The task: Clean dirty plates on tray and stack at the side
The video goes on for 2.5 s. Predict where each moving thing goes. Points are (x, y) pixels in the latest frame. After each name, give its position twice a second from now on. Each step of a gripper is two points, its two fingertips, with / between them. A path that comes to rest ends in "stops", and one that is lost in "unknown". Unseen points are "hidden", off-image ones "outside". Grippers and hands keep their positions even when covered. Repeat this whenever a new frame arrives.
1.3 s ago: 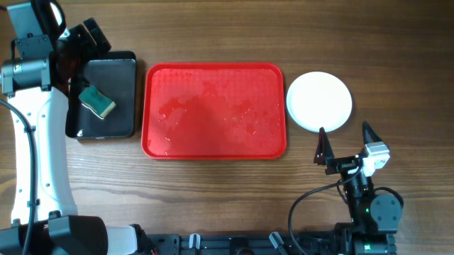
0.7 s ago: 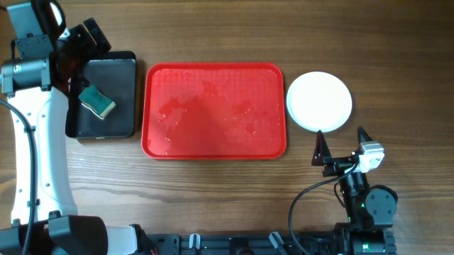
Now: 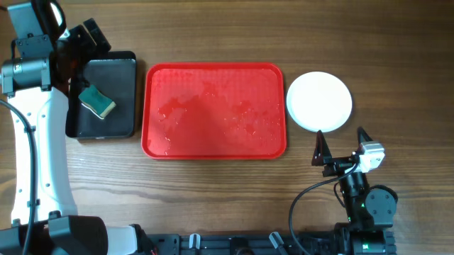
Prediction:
robot's left gripper: (63, 54)/(100, 36) (63, 57)/(104, 41) (101, 110)/(139, 103) (108, 129)/(147, 127) (113, 136)/(150, 133) (113, 136)/(150, 133)

